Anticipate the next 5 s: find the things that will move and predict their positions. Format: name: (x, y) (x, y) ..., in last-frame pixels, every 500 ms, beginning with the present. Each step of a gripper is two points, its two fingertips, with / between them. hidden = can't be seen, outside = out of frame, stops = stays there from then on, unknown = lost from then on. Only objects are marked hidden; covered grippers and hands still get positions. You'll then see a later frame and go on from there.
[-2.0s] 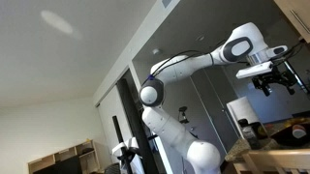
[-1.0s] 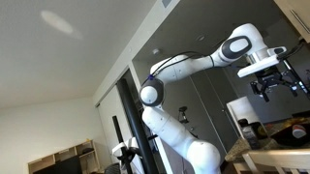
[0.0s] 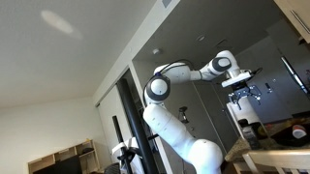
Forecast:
gripper: (260, 105)/(242, 110) (254, 109)/(237, 114) (246, 116)/(231, 120) (247, 116)/(232, 120) (251, 121)/(236, 125) (251, 122)/(236, 125) (248, 124)/(240, 126) (247, 124)/(241, 126) (250, 123)/(237, 126) (250, 123)/(237, 126) (252, 116)/(238, 121)

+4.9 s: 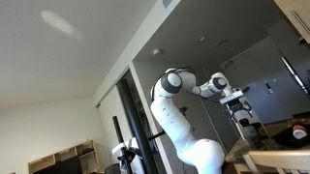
clear bottle with black cap: (251, 134) (251, 134) (251, 134) (251, 134) (251, 134) (252, 133) (259, 126) (259, 96) (257, 87) (267, 94) (278, 93)
gripper: (252, 117)/(238, 122) (251, 114)/(238, 120) (251, 117)/(237, 122) (250, 118)/(237, 123) (250, 119)/(237, 124) (249, 121)/(239, 124) (254, 114)/(245, 118) (252, 86)/(246, 91) (250, 74)/(245, 80) (255, 89)/(249, 95) (271, 81)/(264, 87)

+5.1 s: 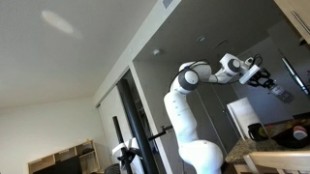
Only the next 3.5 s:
clear bottle with black cap: (279, 92) (293, 101) (302, 109) (303, 113) stops
gripper: (273, 81)/(266, 86) (288, 88)/(279, 93) (299, 96)/(289, 100) (300, 101)/(290, 105) (305, 99)/(288, 104) (301, 83)/(288, 92) (268, 64)/(259, 75) (241, 70)/(228, 79)

